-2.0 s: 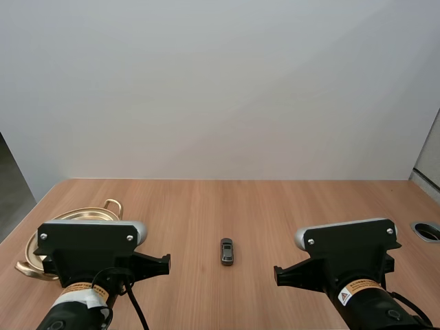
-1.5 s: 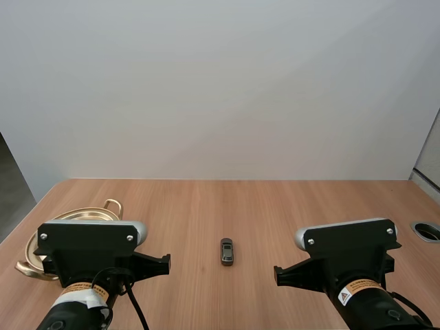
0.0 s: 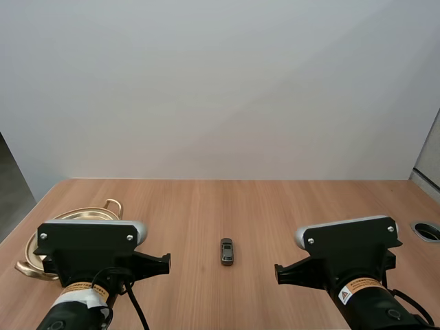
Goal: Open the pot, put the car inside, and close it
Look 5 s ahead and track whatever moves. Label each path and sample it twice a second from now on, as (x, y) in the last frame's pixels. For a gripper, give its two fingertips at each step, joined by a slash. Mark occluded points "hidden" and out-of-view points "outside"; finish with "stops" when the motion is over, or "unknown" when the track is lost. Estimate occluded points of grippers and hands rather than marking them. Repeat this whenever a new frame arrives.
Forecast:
robot's left gripper: (132, 230)/(132, 230) (103, 125)/(103, 125) (49, 63)/(49, 63) (54, 144)/(56, 144) outside/(53, 248) (20, 202)/(72, 215) (43, 209)/(91, 214) (41, 216)/(86, 218) (44, 224)/(87, 223) (55, 220)/(97, 219) (62, 223)/(99, 222)
robot's right gripper: (314, 238)/(314, 238) (315, 185)/(315, 185) (328, 105)/(328, 105) (288, 119)/(294, 118) (235, 175)/(271, 172) (225, 197)/(260, 194) (222, 210)/(257, 204) stops

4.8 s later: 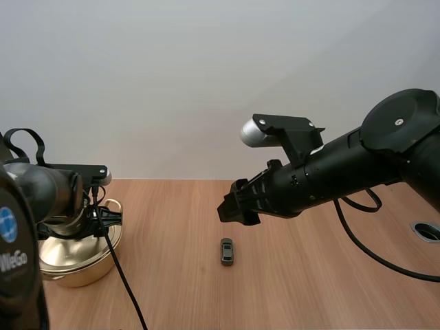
gold pot lid with black knob: (74, 240) (76, 237) (56, 199) (47, 148) (50, 146) (51, 150) stops
small dark toy car: (227, 252) (227, 252) (227, 252) (227, 252) (227, 252) (227, 252) (227, 252) (228, 256) (230, 262) (237, 265) (235, 252)
robot's left gripper: (59, 228)/(100, 227) (74, 221)/(89, 220) (57, 187)/(74, 186) (32, 111)/(57, 113) (42, 124)/(68, 125) (44, 128)/(70, 131) stops
robot's right gripper: (221, 212)/(256, 204) (221, 212)/(256, 204) (221, 217)/(254, 209) (223, 226)/(252, 222) (218, 244)/(245, 231) (225, 258)/(249, 238) (213, 254)/(236, 234) (210, 259)/(232, 239) (215, 263)/(231, 250) (222, 259)/(227, 254) (218, 237)/(224, 233)

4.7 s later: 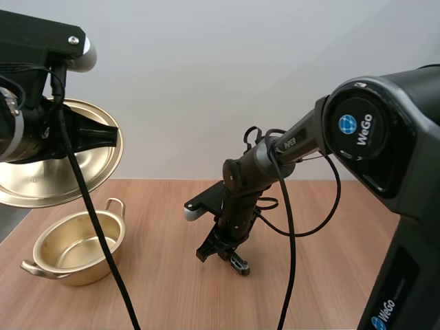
gold pot lid with black knob: (52, 153) (52, 153) (38, 159) (21, 155) (3, 150) (1, 151) (0, 146) hidden hidden hidden hidden
gold two-handled pot: (78, 245) (78, 245) (78, 245) (78, 249) (78, 252) (76, 256) (78, 245) stops
small dark toy car: (238, 263) (234, 245) (204, 204) (167, 211) (131, 219) (84, 238) (83, 230) (85, 228) (89, 233) stops
robot's left gripper: (44, 128)/(69, 131) (44, 128)/(69, 131) (30, 130)/(60, 135) outside outside outside outside outside outside outside outside
robot's right gripper: (221, 253)/(227, 248) (217, 233)/(223, 229) (185, 192)/(191, 188) (123, 205)/(129, 199) (104, 203)/(110, 197) (57, 220)/(63, 213) (56, 224)/(62, 217) (56, 217)/(62, 210) (63, 229)/(68, 222) (66, 232)/(71, 226) (46, 250)/(66, 220)

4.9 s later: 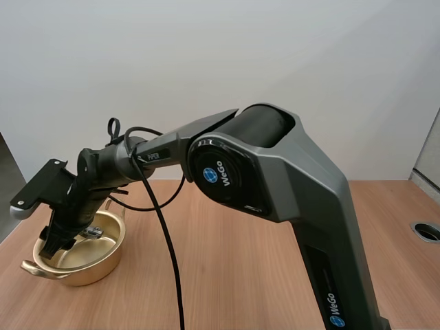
gold pot lid with black knob: hidden hidden hidden (7, 202) (57, 196) (73, 218) (75, 227) (76, 232) (79, 234) stops
small dark toy car: (89, 232) (91, 239) (93, 245) (96, 251) (96, 252) (96, 252) (96, 252) (96, 252) hidden hidden hidden
robot's left gripper: outside outside outside outside (53, 171)/(73, 170) (72, 202)/(89, 201) (71, 209)/(87, 209) (73, 216)/(89, 216) (80, 221)/(95, 221) (80, 227)/(96, 226) (62, 218)/(97, 221)
robot's right gripper: (49, 248)/(68, 221) (46, 244)/(66, 214) (88, 175)/(106, 154) (182, 110)/(182, 110) (208, 59)/(208, 59) (223, 52)/(223, 52) stops

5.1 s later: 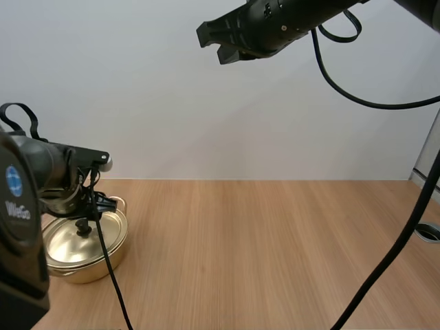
robot's left gripper: (57, 209)/(96, 214) (63, 174)/(67, 174) (60, 144)/(60, 144) (105, 139)/(105, 139) (133, 158)/(133, 158) (137, 191)/(137, 191) (139, 224)/(139, 224) (140, 233)/(140, 233) stops
robot's right gripper: (222, 52)/(222, 52) (225, 53)/(225, 53) (259, 59)/(259, 59) (265, 60)/(265, 60) (280, 72)/(280, 72) (287, 128)/(287, 128) (291, 178)/(291, 178) (316, 191)/(316, 191) (313, 218)/(313, 218) (317, 224)/(317, 224) (320, 239)/(320, 239)

